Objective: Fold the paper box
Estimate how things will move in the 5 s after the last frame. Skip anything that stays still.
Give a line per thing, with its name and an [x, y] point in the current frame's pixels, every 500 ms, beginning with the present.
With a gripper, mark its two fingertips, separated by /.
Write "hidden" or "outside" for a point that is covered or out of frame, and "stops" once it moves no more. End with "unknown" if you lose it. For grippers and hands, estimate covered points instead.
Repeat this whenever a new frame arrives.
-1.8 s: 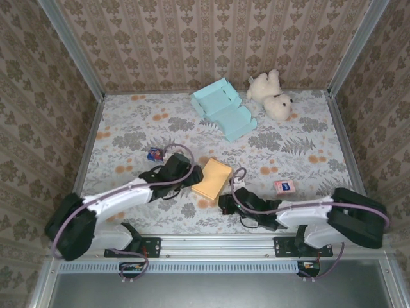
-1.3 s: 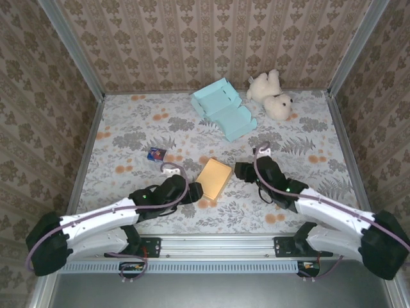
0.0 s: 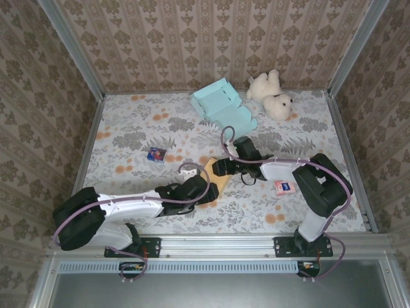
yellow paper box: [213, 178] [217, 177] [234, 172] [257, 165] stops
light blue paper box: [224, 110] [224, 110] [224, 110] [224, 110] [224, 110] [224, 110] [224, 110] [221, 113] [215, 114] [189, 96] [190, 137]
robot's left gripper: [198, 193]/[214, 189] [197, 190]/[213, 186] [213, 173]/[231, 170] [238, 160]/[255, 159] [230, 152]/[247, 150] [193, 129]/[207, 123] [191, 109]/[206, 104] [184, 116]/[196, 111] [189, 112]/[189, 112] [170, 91]/[170, 91] [162, 135]/[162, 134]
robot's right gripper: [214, 168]/[226, 165] [221, 174]/[232, 171] [238, 158]/[252, 157] [266, 154]/[280, 158] [268, 153]/[282, 158] [253, 139]/[267, 142] [231, 146]/[245, 145] [226, 149]/[239, 147] [223, 153]/[236, 150] [221, 153]/[234, 148] [226, 159]/[239, 155]

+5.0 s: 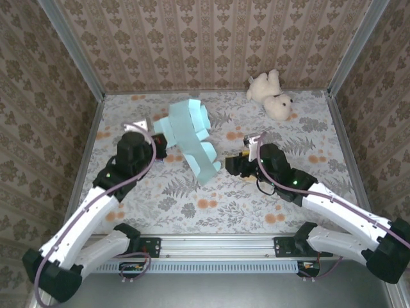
light blue paper box: [190, 137] [209, 179] [208, 178] [207, 177] [206, 175] [207, 173] [207, 171] [210, 172] [212, 176] [211, 179] [211, 182]
robot's left gripper: [162, 135]/[163, 135] [175, 168]/[175, 168] [176, 170]/[176, 170] [174, 166]/[174, 166] [173, 164]/[173, 164] [173, 164]/[173, 164] [173, 164]/[173, 164] [156, 157]/[164, 155] [191, 158]/[197, 157] [180, 151]/[185, 149] [183, 152]/[188, 151]
robot's right gripper: [226, 159]/[239, 155] [230, 169]/[244, 165] [208, 166]/[214, 151] [212, 155]/[212, 141] [214, 145]/[213, 131] [216, 145]/[215, 137] [217, 143]/[217, 142] [225, 145]/[225, 144] [227, 149]/[227, 149] [226, 153]/[226, 153] [225, 154]/[225, 154]

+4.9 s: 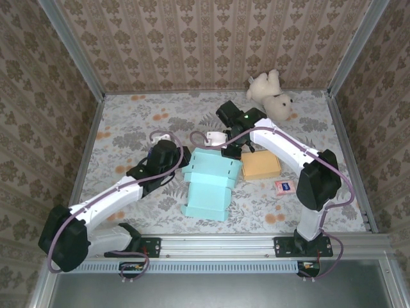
robot's left gripper: [182, 153]/[187, 151] [190, 150]/[196, 149] [184, 151]/[192, 149] [185, 156]/[193, 155] [207, 170]/[215, 171] [193, 161]/[201, 161] [170, 162]/[177, 160] [168, 167]/[176, 165] [175, 169]/[183, 167] [181, 169]/[189, 167] [176, 166]/[185, 164]

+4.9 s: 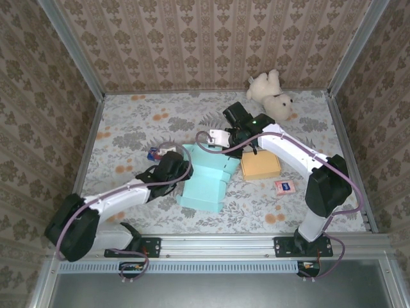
light blue paper box: [208, 176] [212, 189] [215, 188] [215, 189] [215, 188] [216, 189] [216, 189] [216, 188] [216, 184] [215, 183] [214, 181]
robot's left gripper: [181, 168]/[189, 166] [160, 169]/[171, 166] [153, 174]/[166, 171] [154, 174]/[168, 171] [162, 172]/[175, 171] [169, 172]/[182, 172] [174, 170]/[185, 171] [177, 170]/[186, 171] [181, 173]/[189, 174] stops
robot's right gripper: [223, 151]/[223, 150] [221, 156]/[221, 156] [220, 154]/[220, 154] [221, 155]/[221, 155] [223, 155]/[223, 155] [222, 157]/[222, 157] [221, 157]/[221, 156] [220, 156]/[220, 155] [218, 155]/[218, 155] [217, 153]/[217, 153] [215, 152]/[215, 152]

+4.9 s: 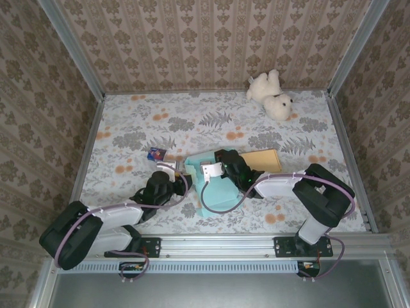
light blue paper box: [215, 182] [211, 178] [211, 178] [211, 177] [210, 176] [210, 175] [207, 175] [203, 175] [200, 175] [198, 176] [196, 176]
robot's left gripper: [182, 174]/[190, 175] [178, 171]/[187, 172] [180, 171]/[187, 172] [183, 171]/[188, 171] [186, 170]/[190, 171] [184, 166]/[189, 166] [181, 161]/[186, 161] [179, 160]/[180, 159] [177, 160]/[178, 160] [168, 162]/[176, 160] [165, 162]/[177, 159]
robot's right gripper: [216, 153]/[216, 153] [213, 152]/[213, 152] [212, 152]/[212, 152] [212, 152]/[212, 152] [212, 152]/[211, 152] [212, 152]/[212, 152] [211, 152]/[211, 152] [207, 153]/[207, 152] stops

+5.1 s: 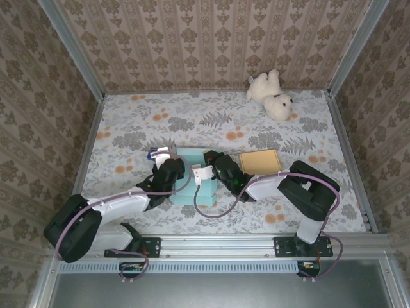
light blue paper box: [195, 176] [199, 176] [198, 176] [197, 175] [197, 175] [198, 173] [200, 171] [201, 172] stops
robot's left gripper: [164, 162]/[177, 159] [155, 162]/[170, 161] [166, 164]/[179, 164] [175, 157]/[180, 158] [180, 157]/[181, 157] stops
robot's right gripper: [206, 153]/[206, 153] [208, 153]/[208, 152] [208, 153]/[208, 153] [207, 152]/[207, 152] [208, 152]/[208, 152] [208, 156]/[208, 152] [223, 153]/[227, 147] [216, 149]/[226, 145] [208, 149]/[220, 149] [211, 150]/[224, 151] [206, 149]/[218, 151]

